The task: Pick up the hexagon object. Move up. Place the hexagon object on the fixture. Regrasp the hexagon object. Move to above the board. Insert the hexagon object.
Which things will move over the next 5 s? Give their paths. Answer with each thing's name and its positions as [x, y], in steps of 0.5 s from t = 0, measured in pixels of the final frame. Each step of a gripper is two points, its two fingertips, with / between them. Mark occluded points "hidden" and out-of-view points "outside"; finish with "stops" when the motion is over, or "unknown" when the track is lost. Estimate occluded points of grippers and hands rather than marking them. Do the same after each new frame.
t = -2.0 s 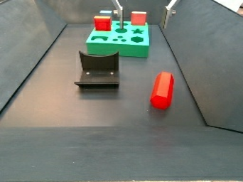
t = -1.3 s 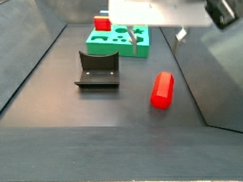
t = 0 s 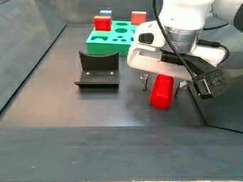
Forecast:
red hexagonal peg: [162, 90] [162, 90] [163, 89] [165, 81] [168, 71] [170, 53] [173, 32] [172, 13] [158, 6] [146, 0] [136, 3]
gripper: [146, 88]/[174, 95] [155, 90]/[168, 93] [155, 89]/[168, 91] [156, 84]/[169, 87] [159, 72]/[173, 75] [162, 58]/[177, 61] [168, 36]/[185, 39] [156, 16]/[172, 18] [142, 0]/[157, 2] outside [124, 8]/[139, 9]

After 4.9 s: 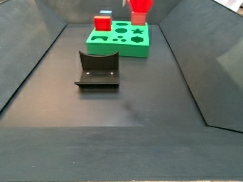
red hexagonal peg: [140, 0] [119, 14] [104, 18] [98, 29] [98, 49] [98, 59] [97, 63] stops
gripper: [128, 5]/[142, 6] [111, 16]/[126, 17] [97, 17]/[112, 17] [91, 25]/[105, 25] [92, 52]/[104, 52] [92, 62]/[104, 62] [84, 60]/[110, 60] [80, 44]/[109, 44] [77, 24]/[108, 24] [80, 4]/[111, 3] [80, 7]/[111, 5]

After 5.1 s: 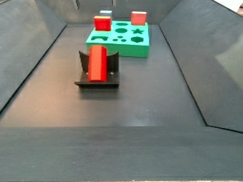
red hexagonal peg: [98, 63] [98, 63] [98, 63] [98, 63] [98, 63] [98, 63] [98, 63] [98, 63] [98, 63] [98, 57] [94, 40]
gripper: [80, 7]/[111, 5] [80, 8]/[112, 5] [80, 7]/[113, 5] [80, 6]/[114, 4] [79, 5]/[114, 2] [81, 13]/[115, 10] [85, 37]/[115, 35] [86, 55]/[115, 53] [86, 62]/[114, 60] [93, 59]/[105, 58] [89, 37]/[102, 37]

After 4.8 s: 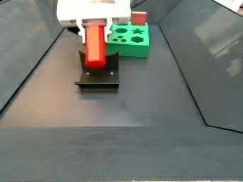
red hexagonal peg: [95, 47] [92, 29] [89, 11] hidden hidden hidden hidden hidden hidden hidden [138, 2]
gripper: [90, 45]/[103, 45] [86, 23]/[101, 22] outside outside outside outside outside outside outside outside outside

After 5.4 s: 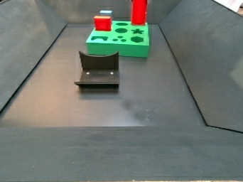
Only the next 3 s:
red hexagonal peg: [139, 7] [140, 14] [139, 21] [139, 26] [139, 27] [139, 28] [140, 29]
gripper: [134, 0]/[144, 2] [135, 8]/[145, 10] [135, 19]/[145, 20] [133, 21]/[143, 23] [134, 20]/[144, 23] [135, 21]/[144, 23] [135, 26]/[144, 29]

